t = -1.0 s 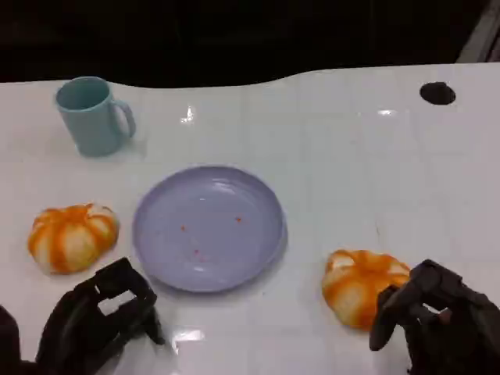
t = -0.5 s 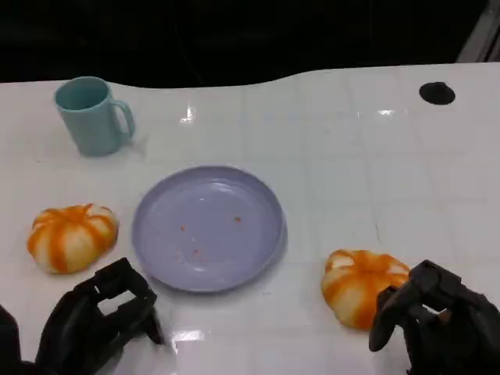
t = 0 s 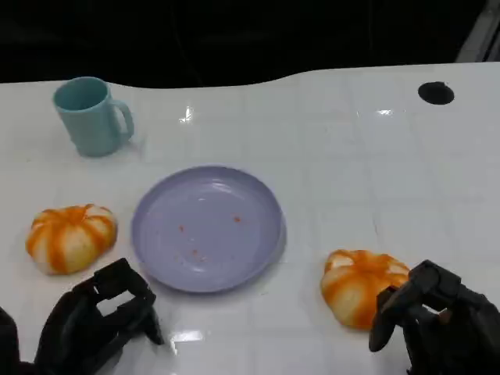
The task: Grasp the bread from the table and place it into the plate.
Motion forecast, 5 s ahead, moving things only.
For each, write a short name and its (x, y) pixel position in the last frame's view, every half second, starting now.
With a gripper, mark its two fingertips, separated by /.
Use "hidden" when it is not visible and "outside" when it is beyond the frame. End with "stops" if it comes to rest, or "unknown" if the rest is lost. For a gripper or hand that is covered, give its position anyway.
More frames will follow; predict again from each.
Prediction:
orange striped bread bun: (366, 289) (366, 289) (366, 289) (366, 289) (366, 289) (366, 288) (364, 283) (364, 276) (354, 264) (299, 234) (252, 204)
right gripper: (407, 322)/(374, 348) (392, 333)/(360, 310) (377, 344)/(346, 271) (363, 350)/(331, 240) (354, 340)/(317, 238) (364, 339)/(327, 246) (360, 330)/(329, 250) (357, 312)/(337, 263) (344, 297)/(328, 253) (287, 268)/(273, 221) (243, 239)/(228, 190)

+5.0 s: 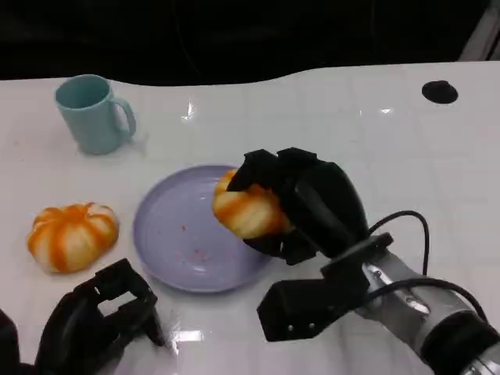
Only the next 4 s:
orange striped bread bun: (252, 204) (241, 204) (220, 219) (198, 252) stops
right gripper: (243, 239)/(228, 190) (229, 237)/(216, 187) (233, 252)/(205, 186) (234, 259)/(205, 184) (259, 266)/(234, 177) (315, 286)/(284, 242) (360, 314)/(341, 327) (383, 331)/(364, 353) (386, 327)/(368, 351)

